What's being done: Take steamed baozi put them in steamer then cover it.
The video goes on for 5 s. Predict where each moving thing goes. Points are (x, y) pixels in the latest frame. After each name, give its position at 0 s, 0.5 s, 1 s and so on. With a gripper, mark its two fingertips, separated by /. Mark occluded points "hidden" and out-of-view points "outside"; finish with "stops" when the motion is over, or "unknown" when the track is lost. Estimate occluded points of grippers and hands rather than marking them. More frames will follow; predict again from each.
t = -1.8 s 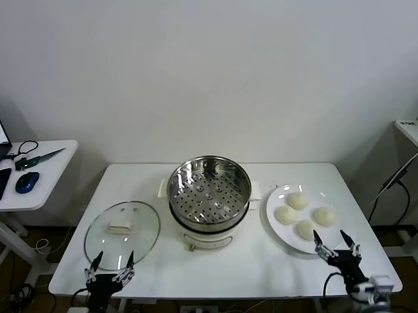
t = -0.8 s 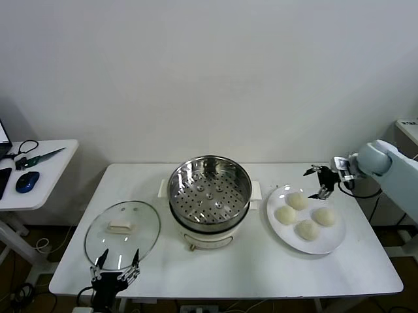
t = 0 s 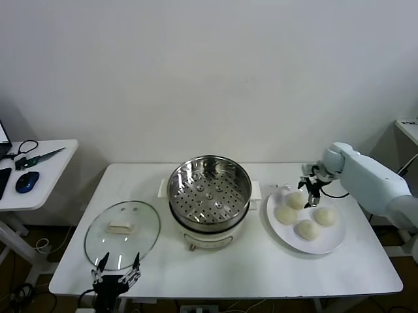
white baozi: (297, 201) (292, 187) (287, 172) (236, 167) (214, 170) (211, 178) (209, 180) stops
robot's right gripper: (300, 190)/(305, 209) (298, 194)/(301, 209) (278, 154)/(285, 168) (213, 154)/(231, 162) (203, 176)/(221, 179) (203, 179)/(220, 181) (199, 174)/(223, 177) (239, 152)/(261, 166) (292, 179)/(303, 201) (293, 197)/(298, 219) (289, 206)/(292, 226)

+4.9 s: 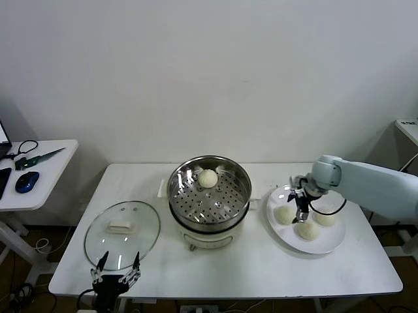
white baozi: (285, 215) (285, 215) (261, 182) (234, 165) (203, 182) (188, 191) stops
white baozi: (308, 230) (308, 230) (308, 230) (308, 230) (308, 230) (308, 230) (308, 230) (308, 230) (308, 230) (308, 228) (304, 221)
robot's right gripper: (290, 204)/(294, 225) (287, 208)/(290, 224) (277, 170)/(280, 187) (220, 161)/(223, 180) (195, 179)/(198, 197) (188, 183)/(191, 204) (214, 168)/(220, 191) (294, 183)/(302, 206) (313, 214)/(319, 237) (308, 220)/(313, 242) (306, 205)/(312, 224)

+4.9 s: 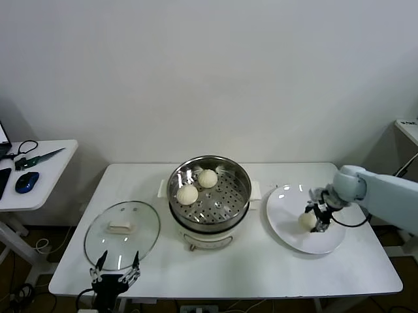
white baozi: (308, 222) (273, 218) (238, 214) (209, 213) stops
white baozi: (325, 217) (325, 217) (325, 217) (325, 217) (325, 217) (325, 217) (325, 217) (325, 217) (325, 217) (309, 181) (269, 165)
robot's right gripper: (307, 212)/(313, 230) (266, 155)/(281, 172) (212, 191)/(234, 197) (199, 214)/(221, 215) (197, 211)/(224, 212) (260, 161)/(283, 175) (317, 182)/(329, 203) (325, 202)/(333, 223) (324, 208)/(330, 227) (319, 187)/(324, 203) (262, 148)/(267, 166)

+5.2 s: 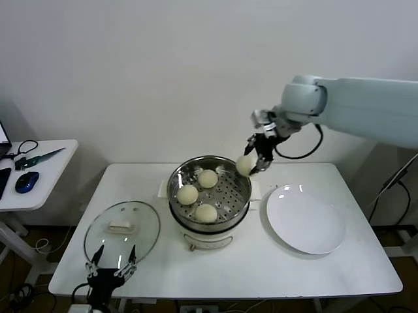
white baozi: (246, 165) (236, 187) (232, 193) stops
robot's left gripper: (105, 245)/(135, 245) (102, 245)/(133, 245) (102, 243)/(133, 243) (99, 238)/(129, 238) (97, 230)/(128, 230) (91, 225)/(122, 228) (73, 219)/(104, 225) (83, 220)/(99, 231) (105, 224)/(112, 237) (110, 217)/(116, 229) (113, 212)/(118, 224)
robot's right gripper: (247, 160)/(252, 178) (234, 181)/(239, 199) (229, 185)/(234, 204) (227, 165)/(231, 188) (257, 127)/(244, 148) (303, 144)/(282, 156) (335, 212)/(311, 218) (332, 228)/(307, 232) (331, 235)/(306, 237) (333, 239)/(307, 242) (332, 240)/(306, 242)

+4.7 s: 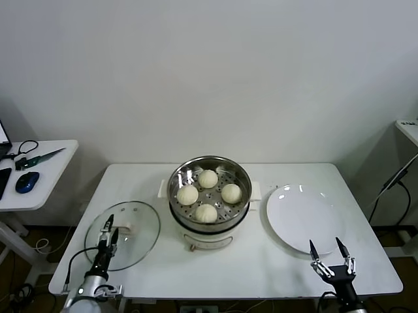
glass lid with white handle: (122, 235) (122, 235) (122, 235) (134, 224) (156, 204) (177, 185) (201, 180) (216, 185) (213, 189) stops
robot's left gripper: (112, 215)/(118, 228) (113, 213)/(118, 224) (116, 218)/(117, 220) (109, 209)/(110, 210) (94, 167)/(95, 168) (145, 154)/(146, 156) (196, 157)/(197, 158) (211, 163)/(211, 164) (208, 168)/(208, 169) (205, 169)/(205, 171) (203, 168)/(203, 172)

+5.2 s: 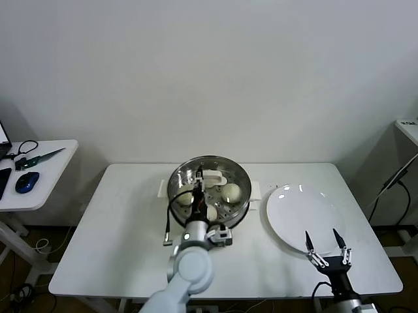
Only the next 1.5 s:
robot's left gripper: (201, 167)/(203, 176) (186, 166)/(198, 185) (121, 182)/(151, 192) (105, 215)/(134, 217)
robot's right gripper: (331, 231)/(304, 234) (327, 230)/(300, 232) (326, 232)/(299, 233) (322, 235)/(296, 235)

